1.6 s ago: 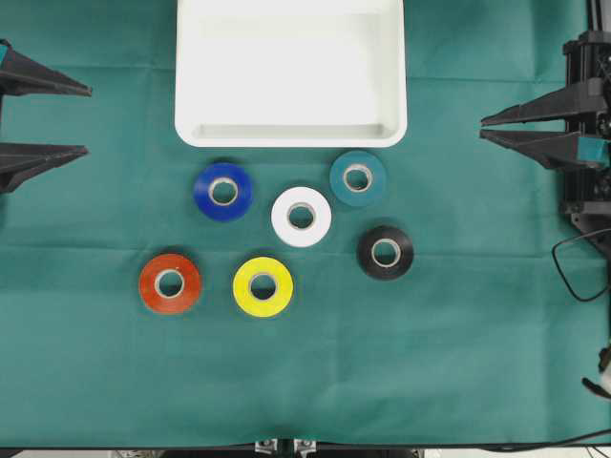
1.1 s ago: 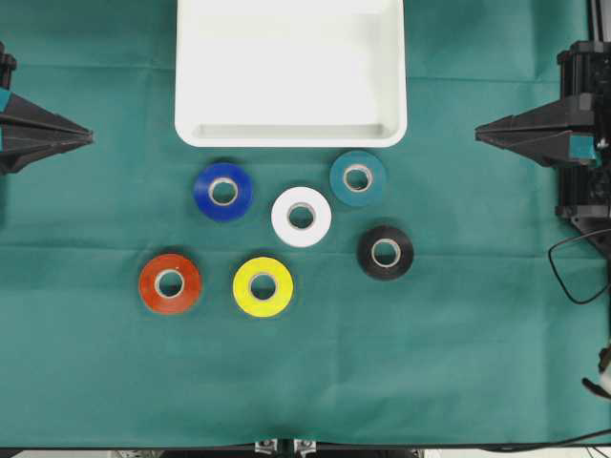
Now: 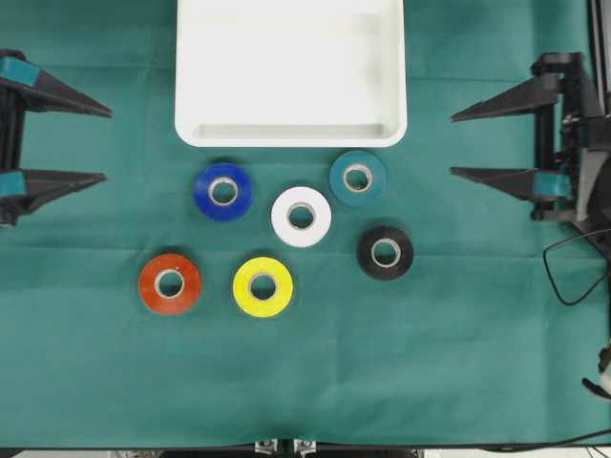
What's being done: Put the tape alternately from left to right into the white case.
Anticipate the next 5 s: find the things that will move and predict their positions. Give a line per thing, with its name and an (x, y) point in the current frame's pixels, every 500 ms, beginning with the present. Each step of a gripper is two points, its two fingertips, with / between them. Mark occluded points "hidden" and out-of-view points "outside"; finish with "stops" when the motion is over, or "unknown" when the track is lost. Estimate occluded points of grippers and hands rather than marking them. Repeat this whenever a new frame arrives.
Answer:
robot's left gripper: (110, 118)/(103, 179) (134, 133)/(128, 188) (160, 147)/(157, 199) (160, 156)/(159, 206) stops
robot's right gripper: (461, 176)/(458, 114) (419, 183)/(418, 126) (379, 190)/(380, 136) (347, 198)/(350, 147) (349, 203)/(353, 154) (365, 214)/(373, 169) (357, 217)/(365, 172) (351, 220)/(360, 177) (352, 220)/(361, 178) (350, 219)/(359, 178) (353, 207)/(356, 190)

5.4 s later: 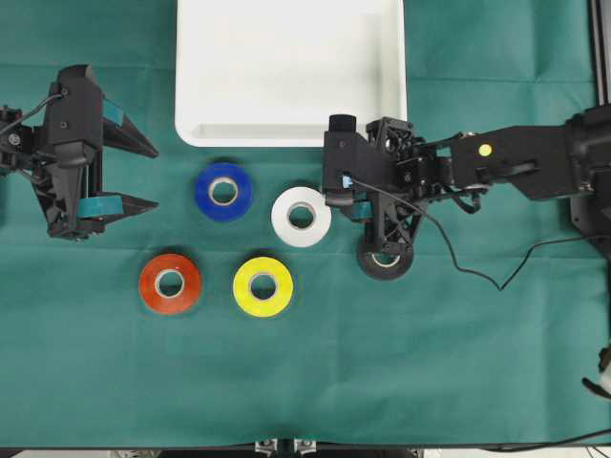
teal tape roll: hidden (334, 169) (344, 129) (352, 98) stops
robot's left gripper: (157, 158)/(156, 206) (157, 158)/(156, 206) (157, 158)/(156, 206) (157, 157)/(157, 205) (157, 157)/(157, 205) (157, 157)/(157, 205) (157, 157)/(157, 204) (157, 157)/(157, 204) (156, 157)/(157, 204) (158, 161)/(159, 209) (197, 209)/(193, 257)
robot's right gripper: (343, 210)/(346, 193) (328, 202)/(330, 183) (331, 127)/(337, 110) (341, 122)/(347, 106) (344, 118)/(350, 103) (337, 135)/(356, 86) (338, 133)/(356, 87) (329, 159)/(341, 108) (334, 225)/(337, 170) (339, 228)/(343, 174) (339, 229)/(343, 176)

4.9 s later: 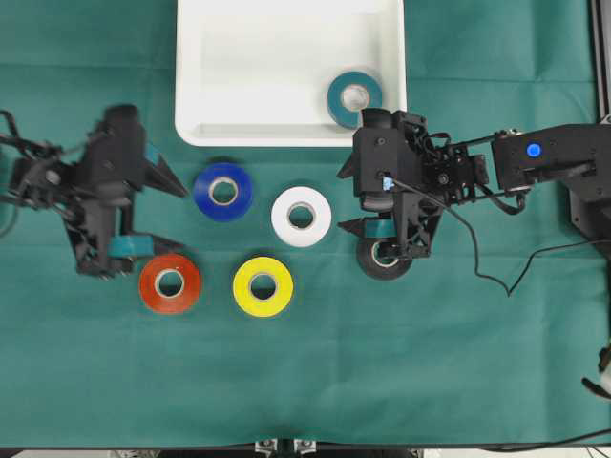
yellow tape roll: (263, 287) (263, 287) (263, 287) (263, 287) (263, 287) (263, 287) (263, 287) (262, 279) (261, 269) (251, 276) (241, 259)
robot's left gripper: (186, 198)/(182, 246) (235, 233)/(231, 281) (232, 234)/(230, 281) (239, 236)/(237, 282) (255, 238)/(265, 281) (249, 236)/(263, 276) (250, 237)/(264, 276) (253, 244)/(263, 270) (255, 253)/(256, 257) (251, 258)/(252, 263) (238, 246)/(239, 250)
robot's right gripper: (338, 229)/(343, 176) (343, 229)/(347, 176) (342, 229)/(346, 176) (344, 229)/(348, 176) (349, 230)/(352, 177) (353, 230)/(357, 178) stops

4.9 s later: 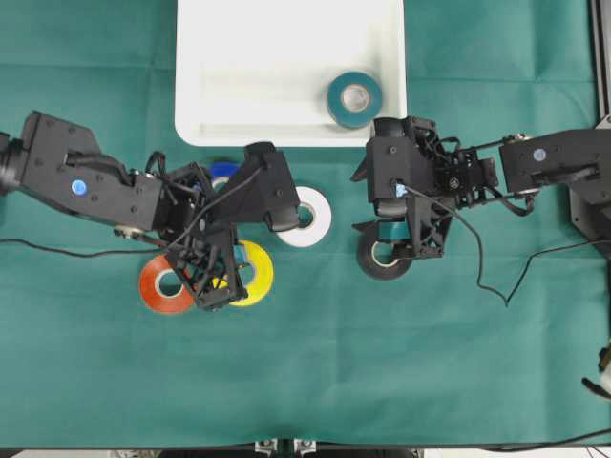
yellow tape roll: (241, 273) (243, 211) (253, 134) (268, 68) (282, 28) (289, 33) stops
robot's left gripper: (238, 250)/(240, 255) (242, 206)/(243, 211) (247, 112)/(248, 116) (267, 41)/(268, 45) (285, 9)/(286, 13) outside/(297, 20) outside/(301, 36) (285, 30)/(291, 92) (253, 110)/(247, 175) (229, 152)/(221, 217) (215, 166)/(205, 231)

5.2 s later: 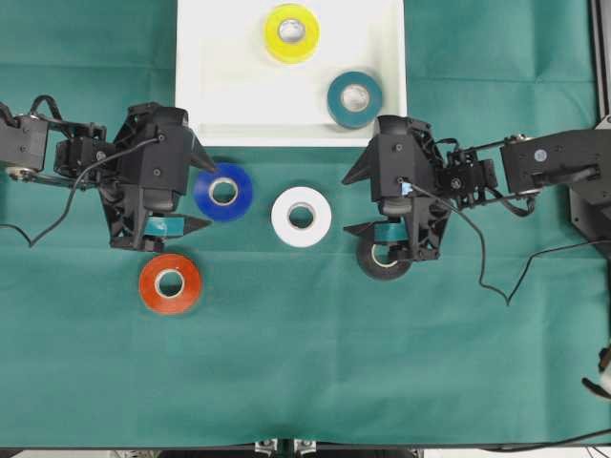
white tape roll: (301, 217) (301, 217) (301, 217) (301, 217) (301, 217) (301, 217) (299, 215) (296, 210) (293, 205) (295, 164) (301, 101)
robot's left gripper: (216, 166)/(206, 231) (214, 167)/(204, 231) (213, 167)/(204, 231) (212, 167)/(202, 231) (211, 167)/(201, 231) (211, 167)/(201, 232) (211, 170)/(201, 234) (211, 171)/(201, 235) (210, 174)/(200, 239) stops
robot's right gripper: (346, 234)/(348, 182) (332, 235)/(335, 184) (318, 243)/(320, 192) (305, 258)/(307, 207) (300, 260)/(302, 211) (300, 259)/(302, 211) (295, 249)/(297, 220) (293, 242)/(294, 222) (290, 240)/(290, 217) (287, 207)/(288, 185) (290, 128)/(294, 107)

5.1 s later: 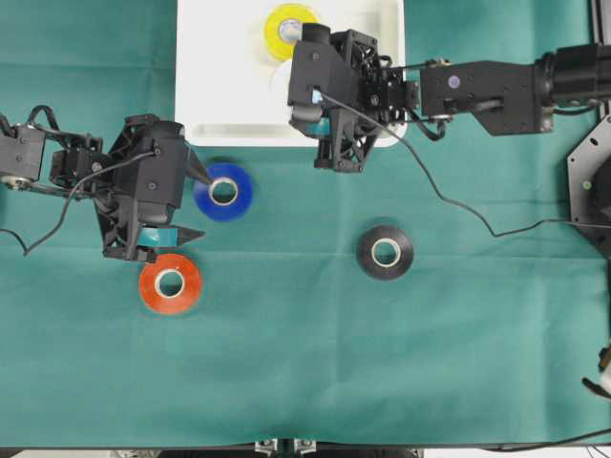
robot's left gripper: (210, 177)/(199, 242) (211, 177)/(200, 242) (212, 178)/(200, 242) (212, 178)/(200, 242) (212, 178)/(200, 242) (212, 178)/(200, 242) (212, 179)/(200, 243) (212, 180)/(199, 245) (221, 187)/(210, 248) (227, 187)/(217, 247) (225, 188)/(215, 245)
robot's right gripper: (291, 121)/(296, 101) (289, 118)/(294, 99) (283, 114)/(288, 95) (279, 128)/(292, 80) (279, 128)/(292, 80) (289, 163)/(296, 112) (314, 219)/(313, 166) (327, 231)/(328, 180) stops

